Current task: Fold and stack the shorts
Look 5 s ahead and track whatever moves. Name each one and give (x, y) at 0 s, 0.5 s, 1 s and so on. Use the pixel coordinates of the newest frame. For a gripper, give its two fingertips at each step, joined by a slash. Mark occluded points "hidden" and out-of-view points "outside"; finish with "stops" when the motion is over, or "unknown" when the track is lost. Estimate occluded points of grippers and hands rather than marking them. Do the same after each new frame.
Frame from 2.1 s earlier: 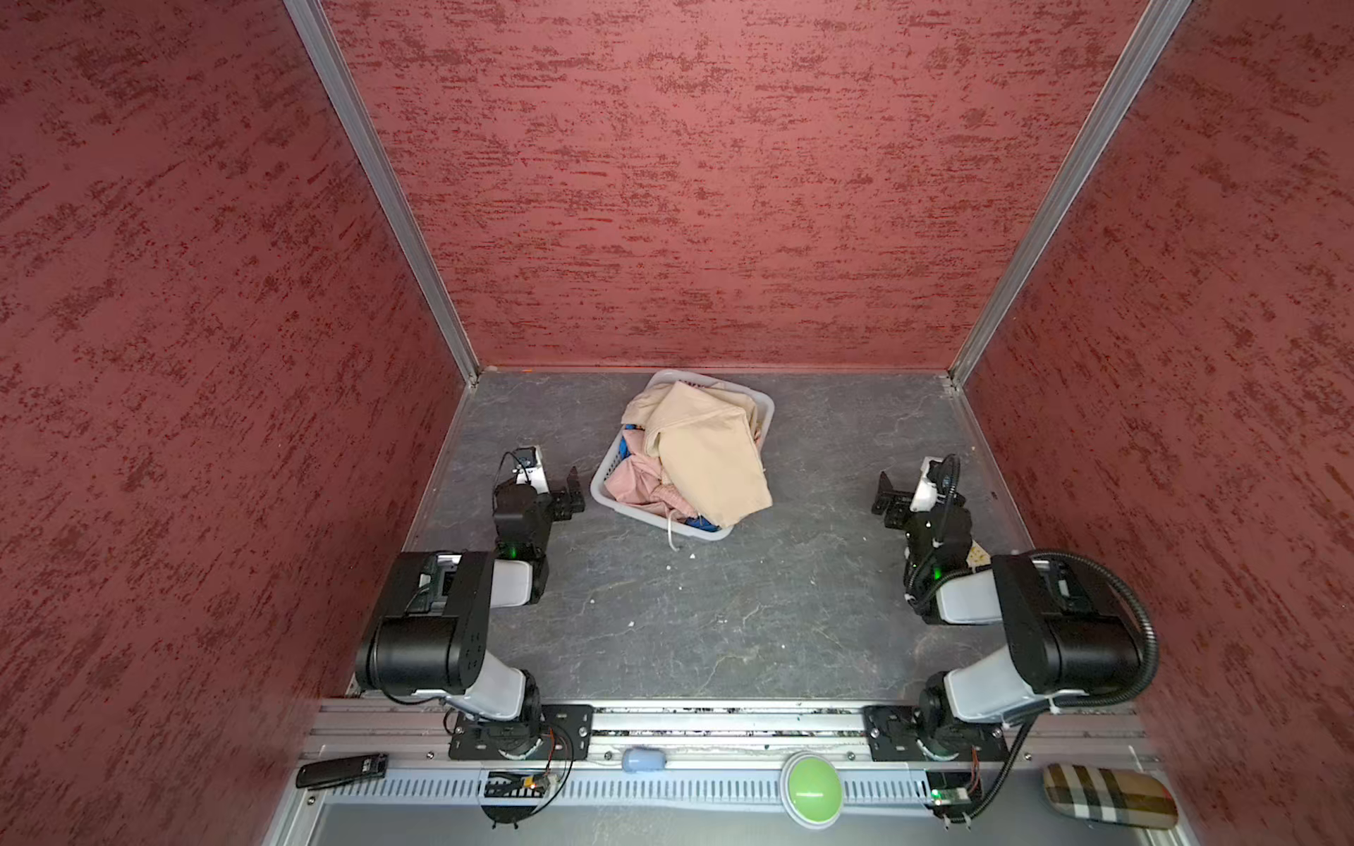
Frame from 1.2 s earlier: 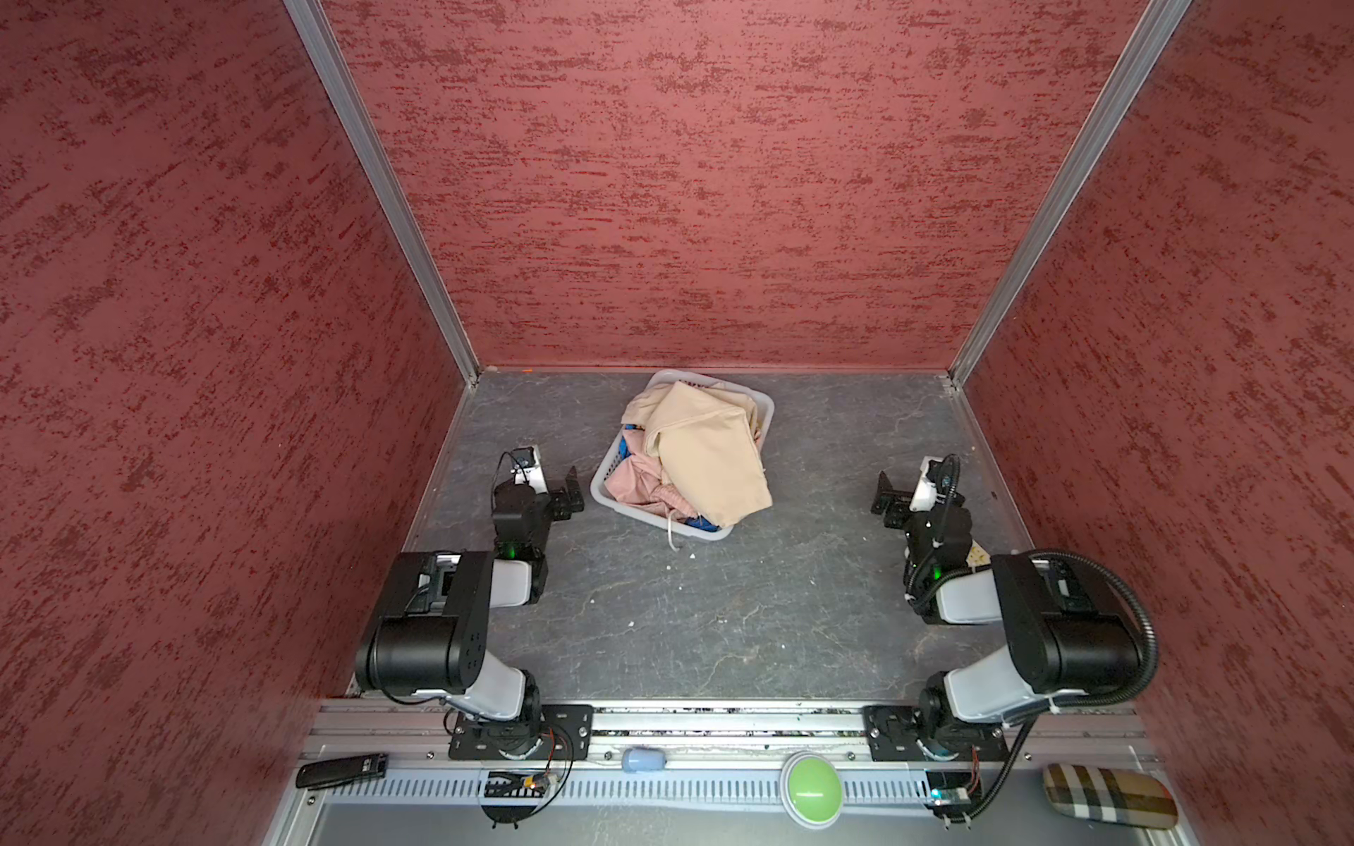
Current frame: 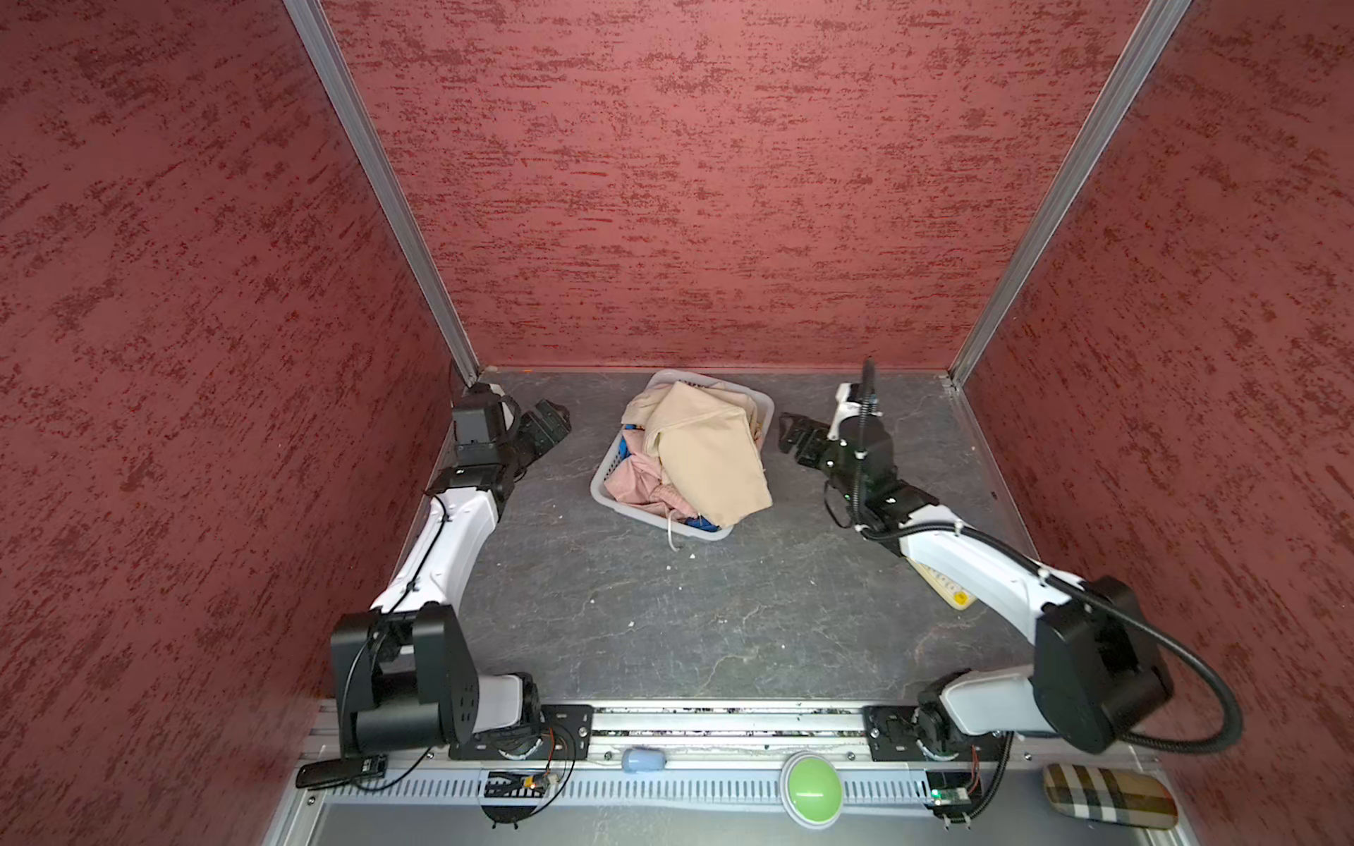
white laundry basket: (683, 455) (683, 455) (722, 454) (812, 459) (812, 459) (846, 451) (896, 439) (918, 434) stops
beige drawstring shorts: (704, 446) (704, 446) (740, 444) (825, 444) (827, 442) (864, 433) (918, 420) (933, 419) (922, 419) (895, 410) (761, 398)
pink shorts: (656, 476) (656, 476) (700, 477) (804, 489) (804, 489) (838, 480) (890, 465) (912, 457) stops
robot's left gripper: (529, 441)/(565, 410) (581, 468)/(608, 436) (665, 477)/(696, 450) (723, 464)/(757, 442) (644, 452)/(674, 423) (668, 471)/(699, 446) (695, 464)/(729, 441) (706, 461)/(740, 438) (711, 447)/(747, 428) (704, 444)/(741, 427) (615, 367)/(648, 343)
robot's right gripper: (786, 415)/(828, 430) (737, 450)/(772, 462) (784, 447)/(804, 453) (845, 414)/(901, 425) (715, 461)/(761, 452) (752, 468)/(763, 466) (838, 446)/(844, 444) (840, 442)/(879, 432) (906, 377)/(959, 398) (896, 395)/(897, 396) (781, 249)/(783, 249)

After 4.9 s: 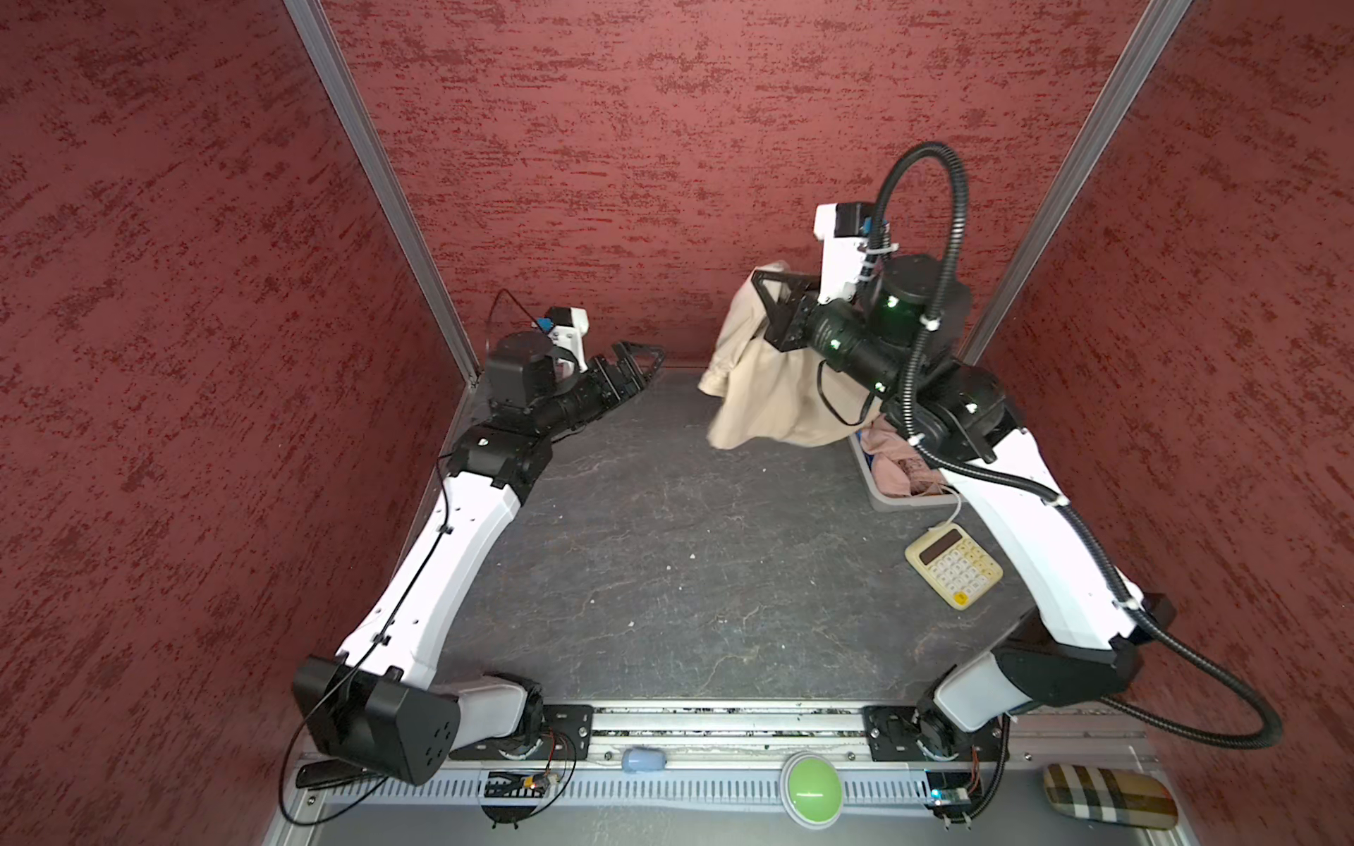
beige drawstring shorts: (785, 374) (664, 491) (678, 498) stops
robot's left gripper: (632, 378)/(665, 354) (578, 403)/(604, 370) (642, 450)/(671, 419) (733, 504)/(757, 462) (739, 496)/(771, 470) (712, 477)/(745, 470) (727, 485)/(755, 498) (736, 483)/(756, 502) (730, 491)/(745, 505) stops
robot's right gripper: (762, 275)/(763, 275) (753, 387)/(755, 387) (754, 431)/(796, 442) (780, 478)/(818, 498) (799, 476)/(835, 498) (782, 500)/(818, 521) (781, 509)/(817, 530) (793, 509)/(829, 531) stops

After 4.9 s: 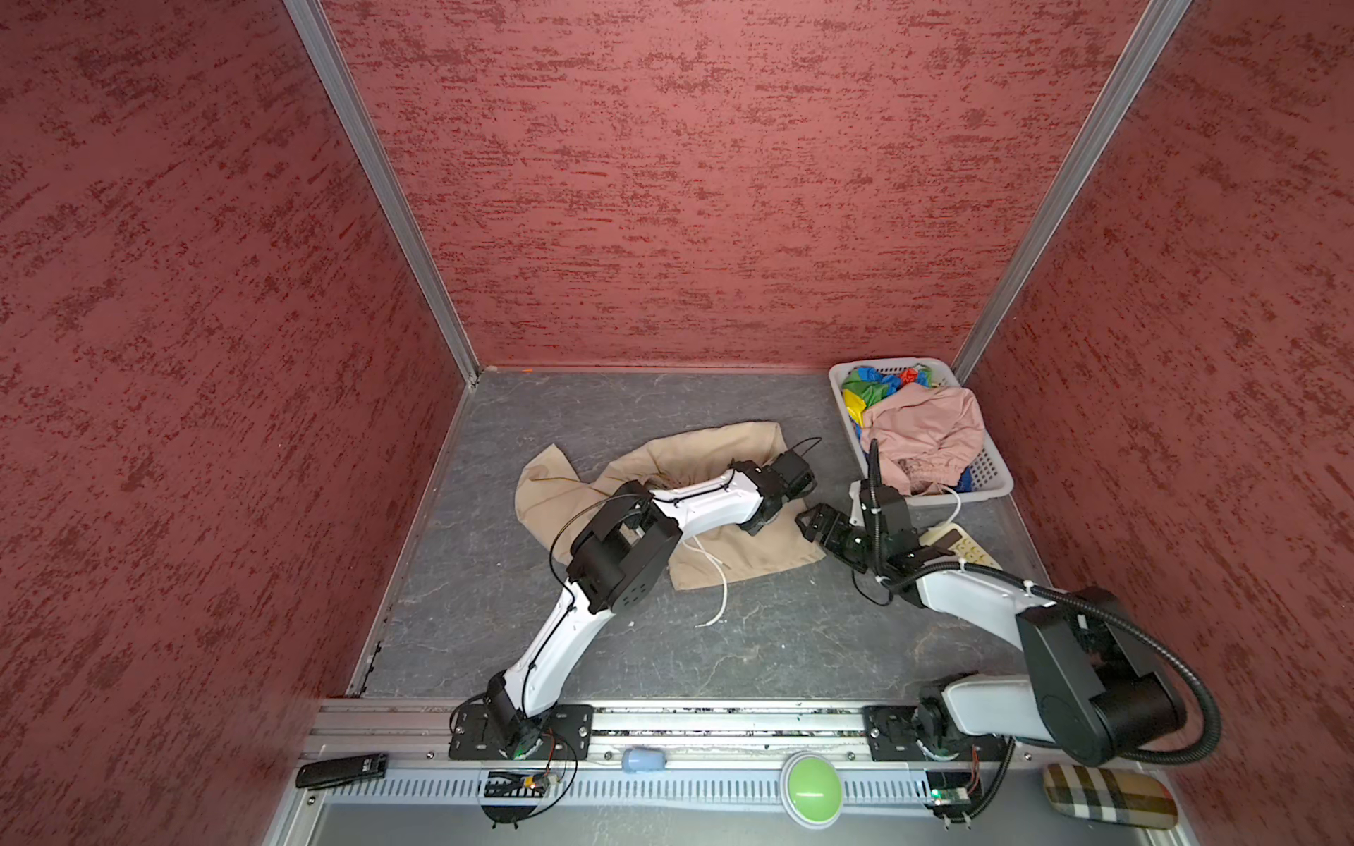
beige drawstring shorts: (675, 501) (668, 498) (674, 499) (691, 464) (721, 387) (738, 334) (719, 425) (686, 378) (840, 264) (739, 418) (699, 456)
robot's left gripper: (727, 496)/(738, 508) (732, 499)/(733, 500) (727, 446)/(729, 447) (719, 449)/(721, 450) (668, 294)/(670, 295) (511, 209)/(514, 210) (567, 342)/(569, 341) (585, 289)/(586, 288) (562, 213)/(565, 213) (569, 289)/(571, 289) (557, 395)/(559, 395)
robot's right gripper: (797, 518)/(832, 541) (798, 519)/(833, 542) (793, 510)/(826, 520) (802, 520)/(807, 521) (855, 342)/(856, 342) (1078, 162)/(1080, 163) (854, 271)/(856, 271) (849, 285)/(851, 285) (1153, 120)/(1156, 120) (876, 249)/(878, 249) (790, 332)/(791, 332)

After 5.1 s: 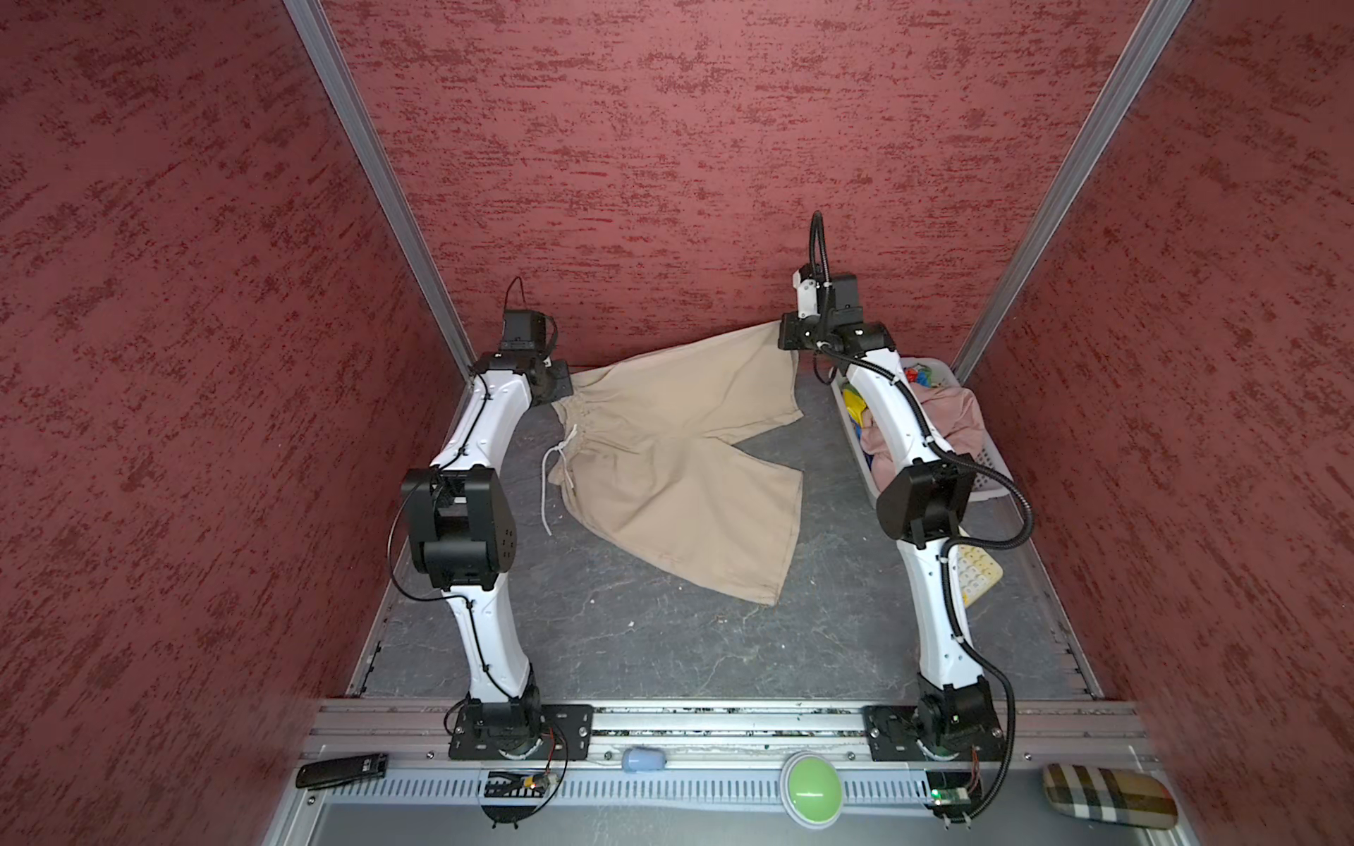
beige drawstring shorts: (692, 459) (689, 491) (681, 522) (681, 522) (681, 522) (680, 522) (671, 522) (682, 512) (688, 472) (693, 491) (692, 491)
robot's left gripper: (550, 389)/(551, 388) (540, 456)/(541, 455) (543, 492)/(552, 482) (574, 515)/(566, 466) (568, 509)/(549, 471) (551, 461)/(550, 459) (527, 442)/(527, 439) (545, 495)/(545, 493) (539, 424)/(539, 422) (558, 496)/(558, 493) (538, 501)/(552, 465)
robot's right gripper: (791, 323)/(792, 323) (775, 422)/(777, 422) (768, 559)/(769, 559) (757, 529)/(758, 529) (764, 517)/(765, 517) (773, 509)/(774, 509) (758, 532)/(759, 532) (776, 541)/(777, 541) (788, 432)/(789, 432) (798, 550)/(799, 550) (783, 547)/(808, 549)

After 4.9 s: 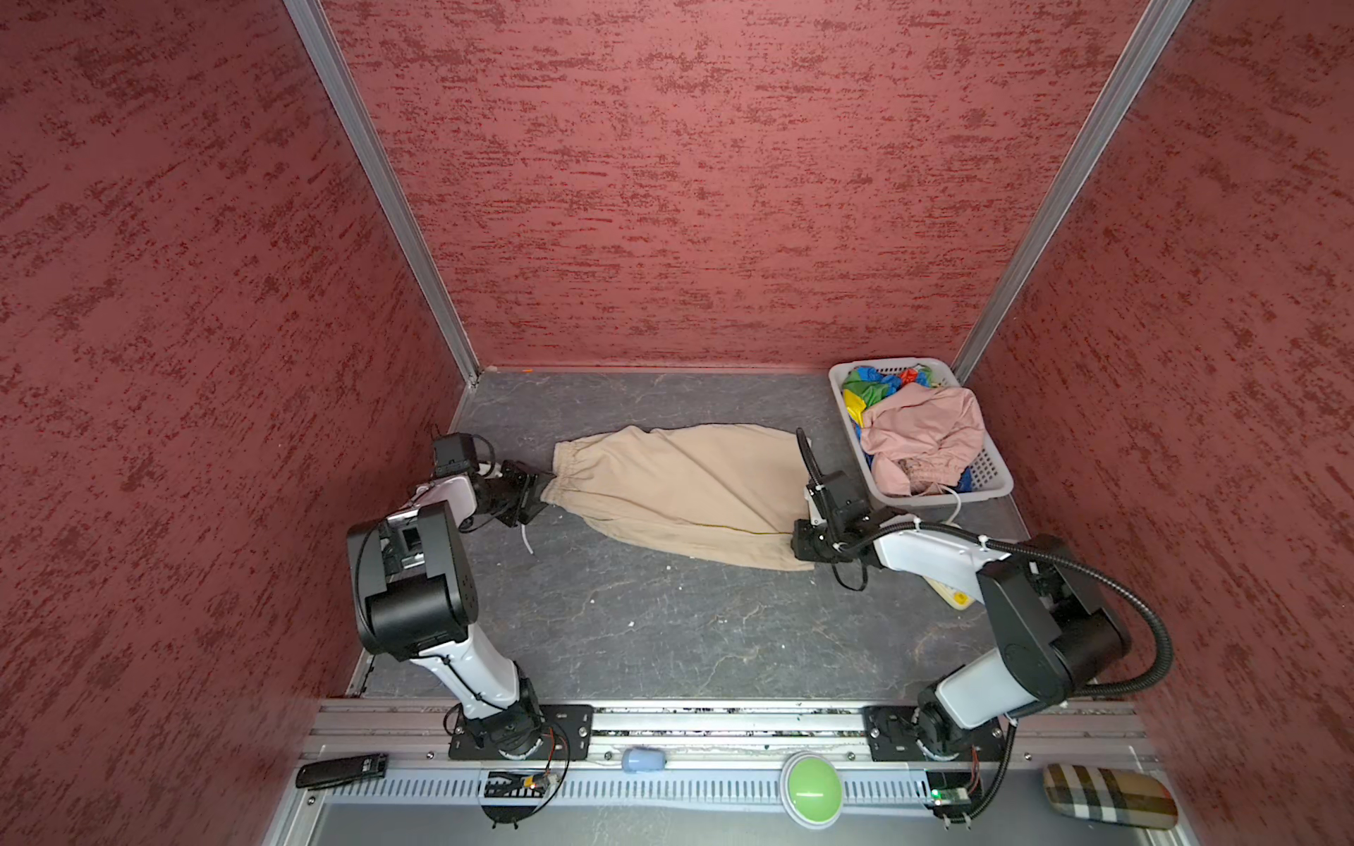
robot's left gripper: (547, 502)/(555, 477) (564, 460)/(584, 419) (590, 502)/(607, 460) (580, 515)/(595, 472) stops
robot's right gripper: (791, 545)/(803, 546) (770, 514)/(815, 521) (787, 542)/(820, 566) (785, 543)/(805, 558) (785, 492)/(802, 500) (791, 495)/(798, 498) (783, 495)/(790, 498) (783, 499)/(784, 499) (800, 474)/(810, 477) (770, 498)/(812, 508) (771, 548)/(794, 555)

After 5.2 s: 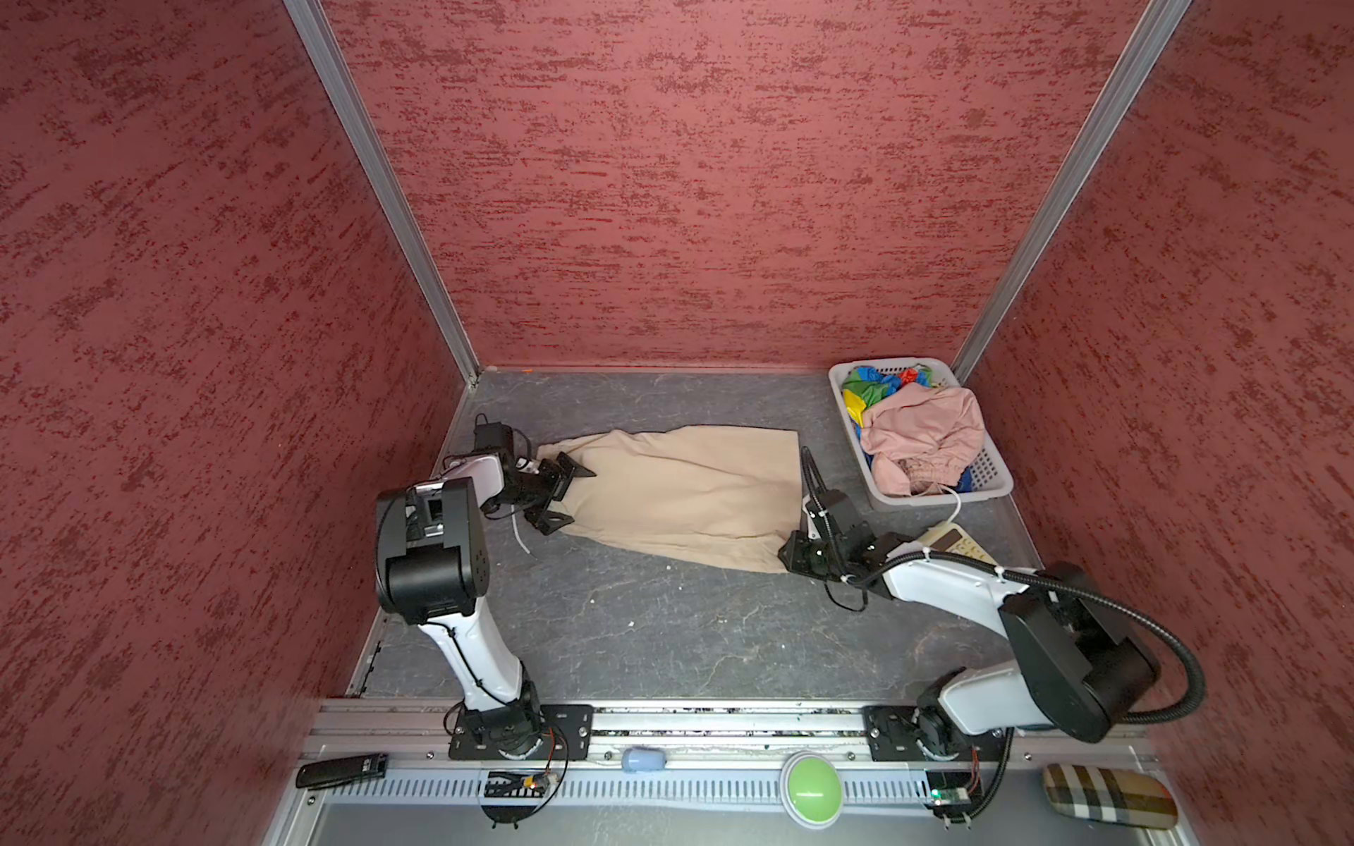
robot's left gripper: (574, 518)/(594, 475) (574, 520)/(593, 477) (573, 520)/(591, 476) (574, 519)/(592, 476) (571, 520)/(588, 476) (541, 460)/(569, 422) (623, 455)/(651, 422) (572, 472)/(597, 436) (520, 448)/(562, 424) (500, 485)/(545, 466) (529, 488)/(560, 477)
robot's right gripper: (778, 554)/(791, 557) (804, 537)/(805, 537) (794, 558)/(844, 562) (737, 512)/(772, 534) (747, 549)/(779, 570) (771, 493)/(811, 510) (708, 431)/(736, 449) (714, 426)/(740, 444) (742, 415)/(776, 426) (764, 486)/(804, 495) (766, 494)/(806, 503)

